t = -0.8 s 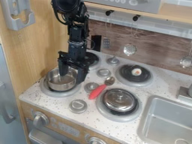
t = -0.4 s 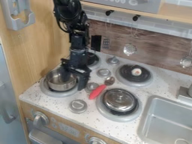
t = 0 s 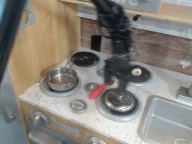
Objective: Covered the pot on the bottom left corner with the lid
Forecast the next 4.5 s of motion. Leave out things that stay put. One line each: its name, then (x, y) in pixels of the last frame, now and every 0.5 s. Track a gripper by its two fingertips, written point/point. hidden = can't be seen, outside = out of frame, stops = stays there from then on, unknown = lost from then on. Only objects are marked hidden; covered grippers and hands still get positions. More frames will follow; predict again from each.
round steel lid: (119, 100) (119, 100) (119, 100) (119, 100) (119, 100) (110, 86) (80, 77) (64, 73) (60, 71) (60, 74)
black robot gripper: (107, 84)/(121, 92) (119, 86)/(133, 96) (117, 93)/(130, 102) (118, 96)/(126, 103) (119, 99)/(123, 103) (110, 83)/(114, 87) (77, 75)/(82, 78) (63, 71)/(67, 75) (58, 70)/(63, 73) (58, 72)/(62, 75)

